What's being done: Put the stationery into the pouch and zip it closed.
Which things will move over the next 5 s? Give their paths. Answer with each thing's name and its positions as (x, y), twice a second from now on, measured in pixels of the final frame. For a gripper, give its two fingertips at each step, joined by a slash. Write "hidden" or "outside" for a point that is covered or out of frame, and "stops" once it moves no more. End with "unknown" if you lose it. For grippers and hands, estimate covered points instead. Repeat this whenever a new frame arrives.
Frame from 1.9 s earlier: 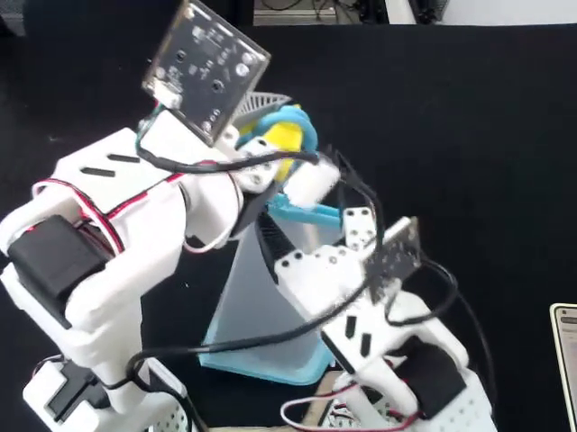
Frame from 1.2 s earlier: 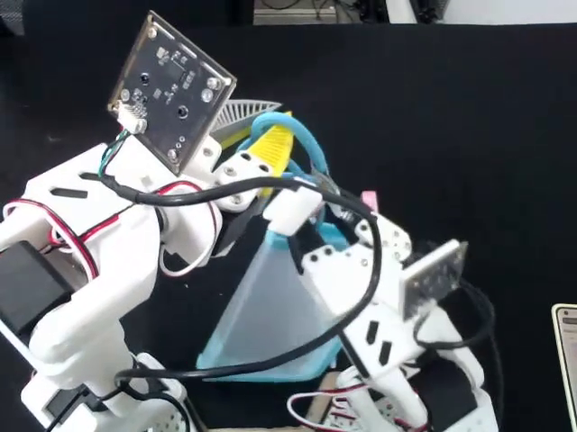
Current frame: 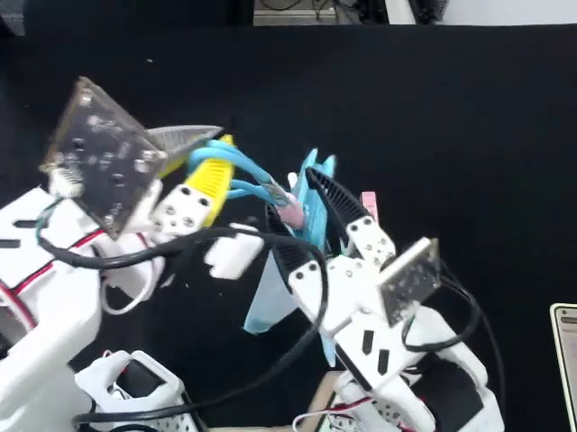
translucent blue zipper pouch: (288, 241) (276, 257) (261, 263) (241, 253) (234, 260) (251, 272) (263, 276) (269, 277) (274, 277) stops
left gripper: (223, 129)/(230, 136) (177, 112)/(186, 117) (161, 105)/(171, 110) (189, 113)/(199, 118) (239, 134)/(248, 140) (282, 136)/(290, 144) (291, 123)/(299, 131) (264, 101)/(272, 108) (237, 79)/(245, 86) (218, 60)/(226, 66) (205, 44)/(213, 49)
right gripper: (267, 202)/(307, 167) (266, 229)/(304, 187) (255, 245)/(295, 196) (230, 243)/(278, 188) (218, 249)/(270, 186) (243, 254)/(294, 186) (261, 252)/(307, 188) (260, 243)/(298, 197) (258, 235)/(289, 206) (259, 230)/(284, 208) (260, 228)/(283, 205)

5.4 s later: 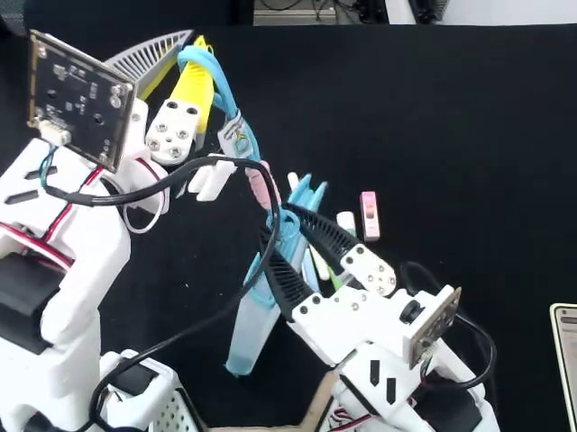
translucent blue zipper pouch: (273, 273) (242, 244) (235, 248) (243, 263) (248, 265) (249, 263) (254, 258) (259, 251) (260, 248) (248, 236) (226, 226)
left gripper: (194, 31)/(202, 36) (192, 25)/(201, 31) (245, 44)/(253, 51) (290, 63)/(298, 71) (296, 70)/(304, 77) (297, 75)/(305, 82) (261, 102)/(294, 125) (214, 132)/(273, 168) (156, 131)/(215, 145) (113, 129)/(171, 120) (113, 138)/(169, 122)
right gripper: (261, 227)/(282, 203) (264, 229)/(293, 197) (264, 234)/(295, 192) (249, 243)/(282, 196) (246, 242)/(273, 204) (257, 234)/(272, 212) (265, 221)/(277, 207) (272, 207)/(284, 200) (267, 195)/(278, 189) (241, 171)/(253, 165) (211, 156)/(225, 147)

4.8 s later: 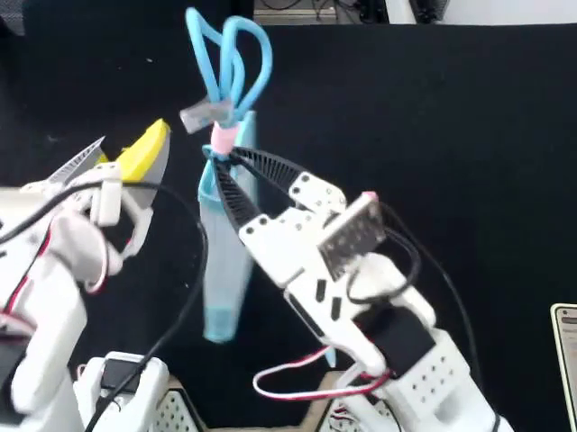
translucent blue zipper pouch: (227, 223) (225, 229) (214, 225) (219, 218) (208, 199) (218, 198) (219, 198) (214, 202) (200, 219) (202, 203) (210, 205)
left gripper: (105, 137)/(162, 120) (125, 139)/(180, 124) (110, 135)/(163, 119) (89, 147)/(142, 131) (87, 149)/(140, 132) (90, 160)/(144, 142) (140, 169)/(194, 153) (111, 170)/(166, 150) (81, 181)/(133, 160) (142, 166)/(189, 163) (124, 163)/(171, 152)
right gripper: (213, 157)/(226, 149) (207, 154)/(223, 145) (197, 149)/(209, 138) (193, 137)/(206, 125) (194, 122)/(204, 112) (204, 122)/(214, 114) (206, 125)/(215, 117) (205, 137)/(215, 128) (186, 146)/(195, 137) (188, 144)/(197, 136) (201, 138)/(209, 130)

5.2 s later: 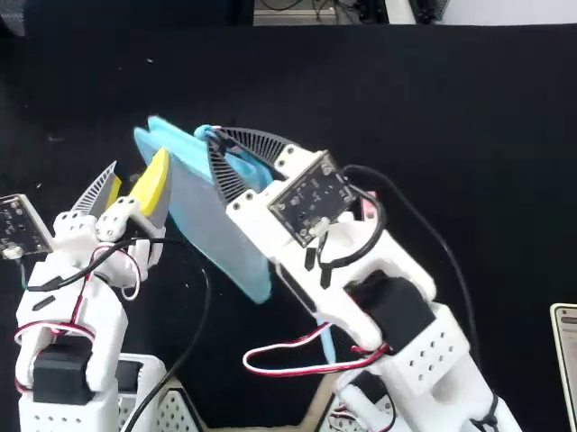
translucent blue zipper pouch: (213, 205) (209, 225) (206, 241) (215, 243) (220, 246) (214, 240) (206, 239) (206, 239) (210, 231) (214, 230) (217, 235)
left gripper: (116, 161)/(164, 148) (113, 157)/(160, 143) (109, 153)/(155, 138) (115, 150)/(162, 134) (125, 151)/(172, 137) (94, 158)/(142, 141) (80, 155)/(131, 134) (103, 152)/(153, 133) (121, 156)/(169, 132) (130, 133)/(177, 109) (160, 158)/(206, 142)
right gripper: (206, 136)/(215, 128) (192, 154)/(200, 146) (177, 172)/(185, 164) (160, 177)/(167, 168) (175, 155)/(182, 147) (184, 145)/(192, 138) (181, 147)/(190, 141) (181, 149)/(190, 142) (207, 141)/(215, 134) (222, 150)/(229, 143) (226, 157)/(234, 149)

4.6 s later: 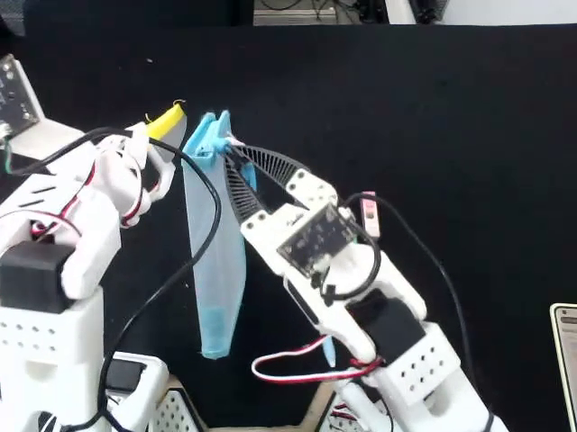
translucent blue zipper pouch: (215, 230) (217, 236) (209, 235) (176, 220) (157, 218) (156, 230) (155, 235) (153, 239) (152, 243) (158, 244) (157, 243)
left gripper: (132, 127)/(179, 104) (161, 158)/(205, 144) (164, 161)/(199, 151) (159, 157)/(178, 154) (157, 161)/(166, 164) (154, 180)/(163, 183) (153, 192)/(163, 196) (150, 201)/(160, 206) (146, 210)/(155, 214) (150, 208)/(159, 212) (149, 206)/(158, 211)
right gripper: (224, 153)/(231, 146) (226, 157)/(233, 149) (226, 160)/(233, 150) (230, 165)/(237, 154) (225, 196)/(246, 168) (210, 236)/(252, 181) (194, 248)/(228, 182) (186, 249)/(209, 184) (186, 246)/(203, 188) (189, 232)/(204, 196) (214, 206)/(224, 190)

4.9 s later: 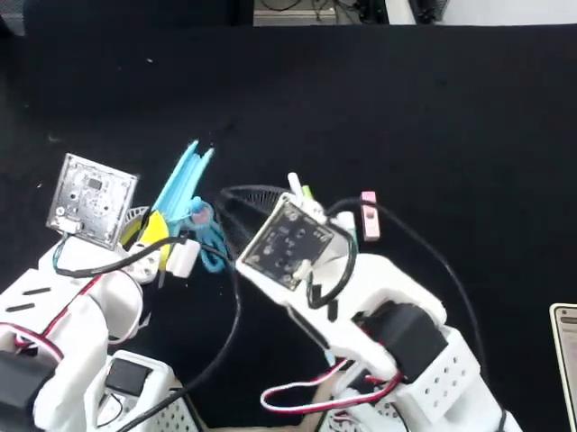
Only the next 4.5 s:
right gripper: (215, 202)/(222, 191) (209, 222)/(231, 189) (196, 222)/(220, 192) (183, 221)/(210, 195) (194, 228)/(226, 196) (199, 235)/(236, 197) (192, 243)/(230, 200) (208, 224)/(243, 187) (218, 212)/(255, 179) (208, 219)/(246, 190)

